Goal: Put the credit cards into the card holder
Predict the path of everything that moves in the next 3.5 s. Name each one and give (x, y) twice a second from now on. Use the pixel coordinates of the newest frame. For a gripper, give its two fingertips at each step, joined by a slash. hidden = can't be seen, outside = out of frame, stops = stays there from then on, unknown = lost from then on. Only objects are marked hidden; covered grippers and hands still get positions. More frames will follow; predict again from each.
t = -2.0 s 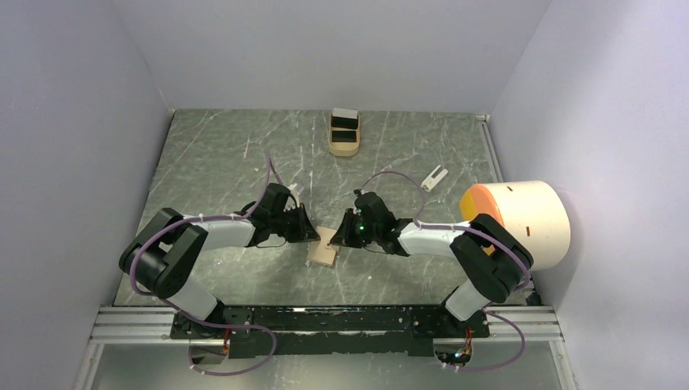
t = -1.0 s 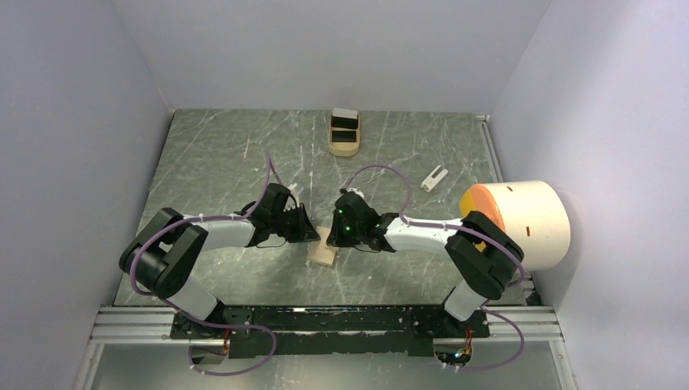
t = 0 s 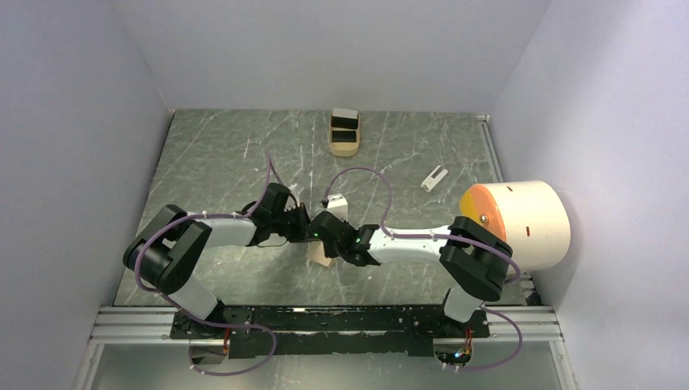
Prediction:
robot's left gripper: (321, 238)/(321, 238) (321, 238)/(321, 238) (321, 238)/(322, 237) (323, 237)/(323, 237) (323, 237)/(323, 237) (321, 229)/(322, 229) (289, 198)/(308, 194) (252, 185)/(279, 185)
robot's right gripper: (328, 245)/(329, 245) (330, 247)/(330, 246) (330, 247)/(331, 247) (333, 246)/(334, 246) (330, 236)/(334, 235) (328, 244)/(331, 244) (331, 226)/(347, 222) (374, 197)/(407, 199)

